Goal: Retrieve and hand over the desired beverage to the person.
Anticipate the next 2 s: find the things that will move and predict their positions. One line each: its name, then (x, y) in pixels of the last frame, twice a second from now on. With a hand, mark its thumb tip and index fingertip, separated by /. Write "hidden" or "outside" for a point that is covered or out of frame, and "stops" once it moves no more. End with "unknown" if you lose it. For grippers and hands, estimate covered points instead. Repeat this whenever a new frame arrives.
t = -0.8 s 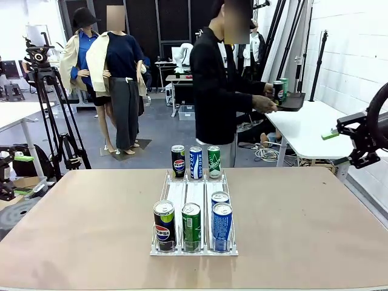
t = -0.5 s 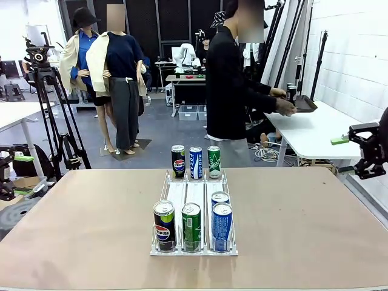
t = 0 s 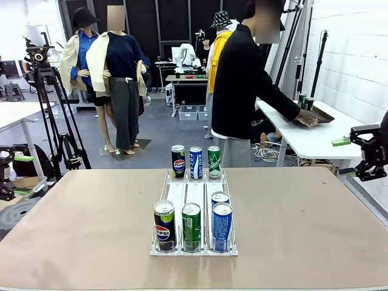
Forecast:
hand on the right: (316, 119)/(316, 124) (321, 122)/(319, 128) (297, 125)/(294, 131) (222, 148)/(216, 153) (235, 152)/(231, 158)

